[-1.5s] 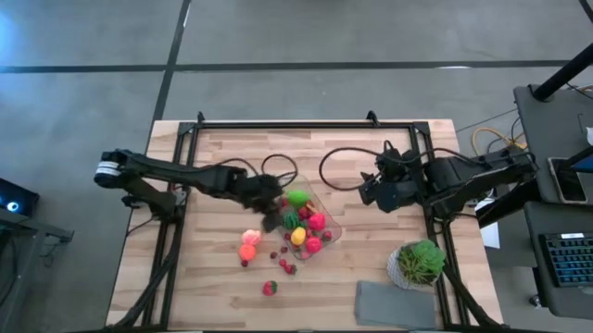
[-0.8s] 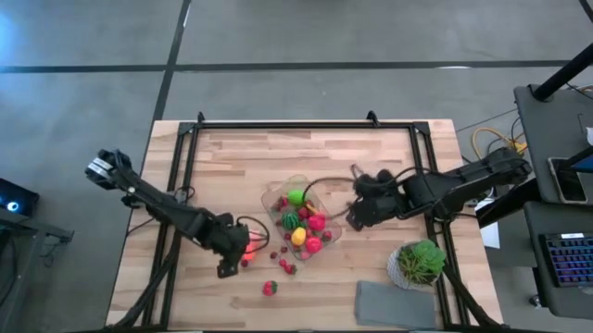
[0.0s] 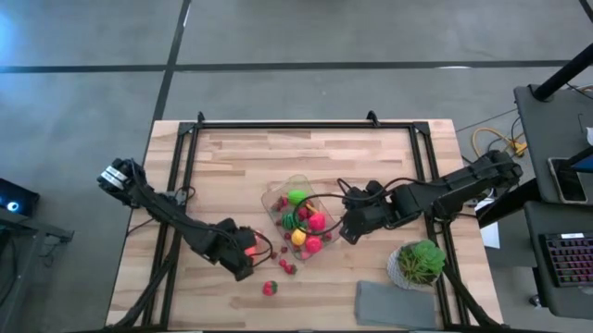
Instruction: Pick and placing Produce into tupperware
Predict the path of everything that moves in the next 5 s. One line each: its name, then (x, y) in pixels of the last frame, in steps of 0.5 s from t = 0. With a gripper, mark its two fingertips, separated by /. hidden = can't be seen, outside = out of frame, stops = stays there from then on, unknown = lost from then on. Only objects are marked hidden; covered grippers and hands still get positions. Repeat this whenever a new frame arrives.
orange toy fruit: (246, 252) (247, 252) (248, 252) (255, 240) (271, 210) (287, 190) (301, 212) (305, 216) stops
robot's left gripper: (244, 243)/(250, 259) (246, 245)/(254, 261) (246, 246)/(254, 261) (246, 246)/(252, 258) (265, 204)/(271, 216) (287, 188)/(294, 196) (289, 202)/(298, 214) (244, 253)/(248, 273) (245, 253)/(245, 276) (245, 259)/(244, 275) (243, 260)/(243, 270)
robot's right gripper: (342, 217)/(350, 204) (342, 217)/(350, 204) (342, 217)/(350, 204) (342, 215)/(350, 202) (343, 215)/(350, 202) (346, 193)/(357, 182) (349, 186)/(361, 176) (350, 193)/(360, 182) stops

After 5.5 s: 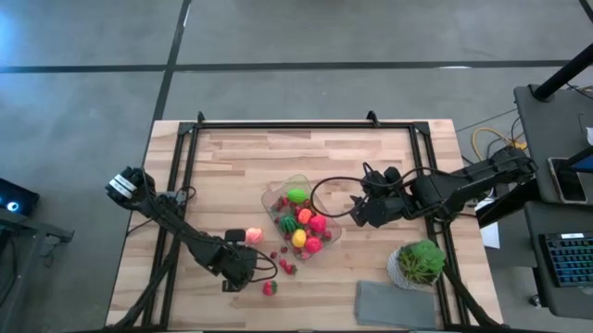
dark red cherry: hidden hidden (265, 220) (272, 212) (275, 208) stops
robot's left gripper: (244, 260)/(244, 266) (244, 260)/(244, 263) (274, 215)/(274, 218) (283, 201)/(287, 215) (245, 209)/(255, 221) (240, 222)/(250, 234) (242, 229)/(253, 241) (244, 232)/(255, 242) (249, 232)/(262, 242) stops

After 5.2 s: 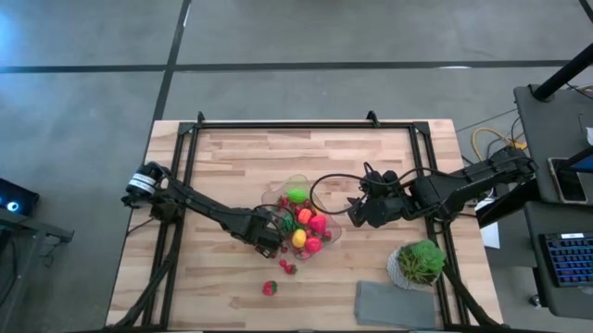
pale pink peach: hidden hidden hidden hidden hidden hidden (302, 199) (288, 207) stops
robot's left gripper: (250, 230)/(262, 240) (249, 232)/(261, 242) (249, 233)/(261, 243) (250, 234)/(261, 243) (254, 235)/(264, 243) (273, 208)/(283, 216) (298, 196)/(308, 206) (288, 206)/(299, 221) (263, 229)/(266, 250) (265, 247)/(266, 269) (268, 248)/(271, 269)

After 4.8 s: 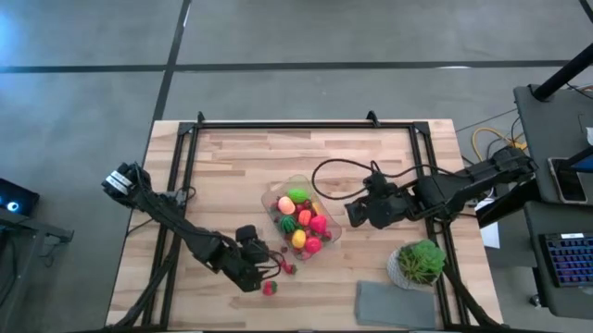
purple grape: (273, 255) hidden hidden hidden hidden hidden hidden hidden hidden (300, 207) (300, 207)
robot's left gripper: (266, 250)/(268, 271) (272, 250)/(276, 270) (270, 247)/(274, 264) (272, 246)/(275, 257) (273, 248)/(275, 255) (271, 248)/(272, 253) (272, 248)/(273, 252) (265, 226)/(267, 231) (293, 213)/(294, 218) (291, 220)/(297, 229) (258, 281)/(257, 293)
robot's right gripper: (347, 205)/(358, 199) (370, 185)/(381, 174) (374, 180)/(386, 169) (375, 169)/(388, 158) stops

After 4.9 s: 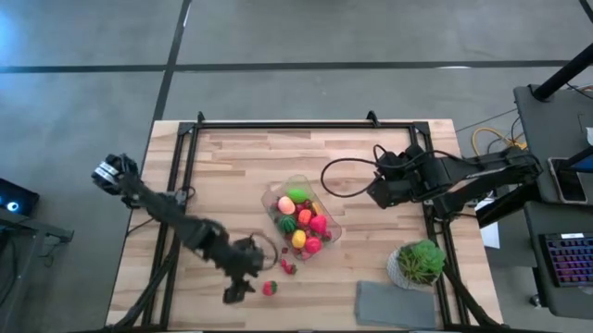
robot's left gripper: (258, 275)/(257, 288) (270, 292)/(269, 304) (279, 290)/(279, 302) (269, 277)/(272, 293) (269, 279)/(269, 300) (272, 282)/(269, 302) (276, 281)/(275, 301) (275, 282)/(274, 298) (269, 280)/(268, 292) (263, 233)/(266, 245) (286, 189)/(291, 201)

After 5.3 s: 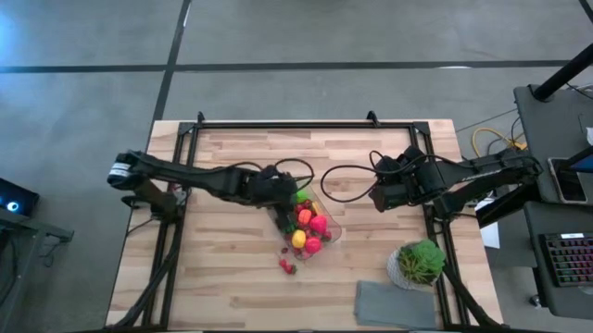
orange toy fruit: (305, 217) (305, 217) (305, 217) (305, 217) (309, 214) (315, 210) stops
clear plastic tupperware: (301, 217) (301, 217) (301, 217) (302, 217) (306, 214) (312, 210) stops
robot's left gripper: (292, 193)/(297, 204) (289, 197)/(298, 212) (263, 229)/(268, 246) (274, 234)/(283, 251) (285, 227)/(295, 242) (282, 242)/(289, 258) (283, 243)/(288, 255) (284, 248)/(287, 257) (285, 253)/(286, 254) (279, 233)/(280, 233) (305, 198)/(307, 202)

